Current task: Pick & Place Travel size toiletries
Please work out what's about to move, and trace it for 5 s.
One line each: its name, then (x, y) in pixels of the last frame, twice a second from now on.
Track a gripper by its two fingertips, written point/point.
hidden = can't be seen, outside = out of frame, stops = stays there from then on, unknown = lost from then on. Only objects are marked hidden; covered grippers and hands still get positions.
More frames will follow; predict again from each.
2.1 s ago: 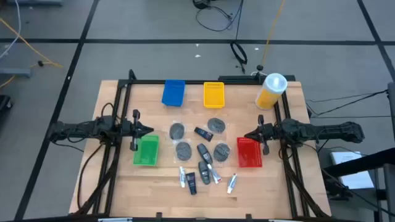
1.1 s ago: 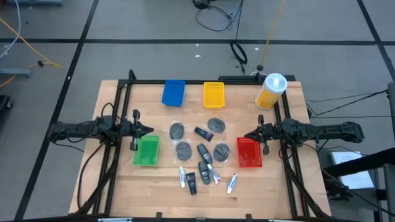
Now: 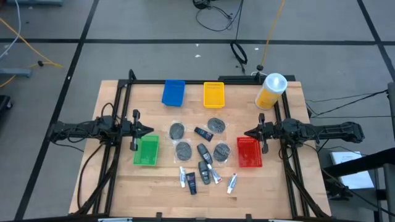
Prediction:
robot's left gripper: (155, 131)/(155, 131) (155, 131)/(155, 131) (148, 125)/(148, 125) (129, 114)/(129, 114) (145, 109)/(145, 109) (150, 110)/(150, 110) (154, 114)/(154, 114) (162, 120)/(162, 121) stops
robot's right gripper: (244, 134)/(244, 134) (247, 120)/(247, 120) (263, 100)/(263, 100) (264, 100)/(264, 99) (251, 105)/(252, 101) (236, 113)/(239, 109) (227, 122)/(231, 120) (223, 121)/(227, 119) (220, 123)/(224, 119) (222, 130)/(224, 128) (222, 131)/(222, 131)

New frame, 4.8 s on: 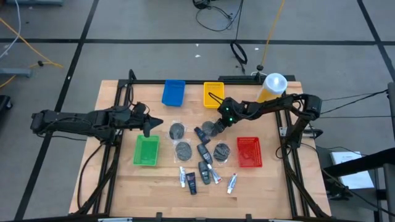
wrapped round grey pad: (210, 128) (216, 123) (215, 93) (215, 92) (214, 94) stops
robot's left gripper: (164, 121)/(164, 121) (164, 121)/(164, 121) (164, 119)/(164, 119) (164, 119)/(164, 119) (164, 118)/(165, 119) (168, 121)/(171, 123) (176, 126)/(178, 129) (179, 149)/(181, 152) (180, 164)/(184, 165) (180, 173)/(185, 173) (181, 176)/(186, 175)
robot's right gripper: (224, 132)/(224, 131) (220, 121)/(220, 121) (220, 93)/(220, 93) (219, 93)/(219, 93) (218, 92)/(221, 91) (222, 89)/(225, 86) (233, 98)/(235, 95) (234, 101)/(236, 98) stops

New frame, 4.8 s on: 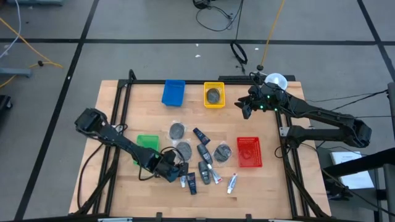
small white tube: (182, 177) (181, 177) (181, 175) (179, 166) (162, 154) (149, 149) stops
robot's left gripper: (180, 175)/(185, 175) (176, 174)/(181, 174) (174, 171)/(175, 171) (182, 164)/(183, 164) (163, 145)/(163, 145) (144, 145)/(144, 145) (147, 148)/(147, 148) (146, 148)/(147, 148) (144, 146)/(150, 147) (150, 139)/(154, 141) (155, 136)/(158, 137)
robot's right gripper: (234, 103)/(237, 100) (234, 103)/(237, 100) (234, 103)/(237, 100) (234, 103)/(237, 100) (234, 104)/(237, 101) (231, 114)/(233, 110) (225, 124)/(227, 121) (215, 132)/(216, 128) (207, 133)/(208, 127) (203, 129)/(205, 123) (198, 130)/(201, 123)

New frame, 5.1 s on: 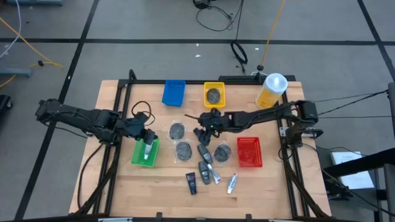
dark navy tube: (201, 136) (201, 137) (201, 138) (205, 134) (219, 131) (239, 138) (249, 152) (251, 156) (250, 156) (248, 154) (244, 153)
robot's left gripper: (155, 136)/(158, 137) (155, 135)/(158, 137) (155, 136)/(158, 137) (155, 135)/(158, 137) (157, 133)/(160, 135) (162, 125)/(165, 127) (173, 128)/(176, 130) (178, 126)/(181, 128) (186, 136)/(187, 141) (191, 142)/(191, 147) (190, 133)/(189, 139)
robot's right gripper: (197, 131)/(200, 124) (194, 135)/(199, 126) (198, 136)/(202, 129) (201, 130)/(202, 129) (212, 119)/(213, 118) (232, 130)/(233, 130) (242, 148)/(243, 147) (246, 156)/(247, 155) (246, 151)/(247, 150) (244, 154)/(247, 152) (241, 149)/(244, 147)

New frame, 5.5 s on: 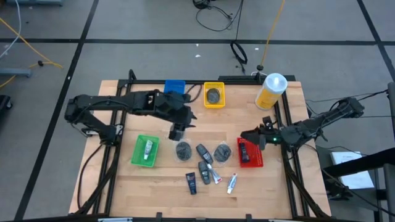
small grey bottle: (205, 154) (205, 154) (205, 154) (205, 154) (205, 154) (205, 154) (205, 154) (206, 151) (207, 135) (195, 107) (183, 94)
robot's left gripper: (198, 119)/(196, 126) (205, 131)/(202, 137) (209, 136)/(204, 147) (208, 145)/(202, 154) (207, 146)/(200, 155) (205, 147)/(199, 155) (202, 148)/(197, 154) (198, 146)/(195, 152) (201, 132)/(199, 139) (186, 103)/(190, 110) (171, 95)/(177, 98)

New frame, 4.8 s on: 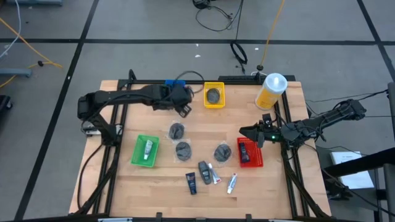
small grey bottle: (183, 94) hidden hidden hidden (172, 94) stops
robot's left gripper: (175, 96)/(181, 101) (169, 90)/(176, 92) (167, 94)/(175, 95) (168, 96)/(175, 97) (170, 95)/(177, 97) (174, 115)/(180, 120) (173, 131)/(178, 138) (170, 142)/(174, 148) (170, 152)/(173, 156) (168, 159)/(171, 163) (169, 159)/(171, 163)
robot's right gripper: (240, 131)/(240, 129) (240, 131)/(240, 129) (240, 131)/(240, 129) (240, 132)/(240, 130) (240, 133)/(240, 129) (236, 134)/(236, 129) (229, 138)/(230, 133) (225, 149)/(226, 144) (225, 156)/(224, 150) (218, 157)/(216, 151) (219, 156)/(217, 149)

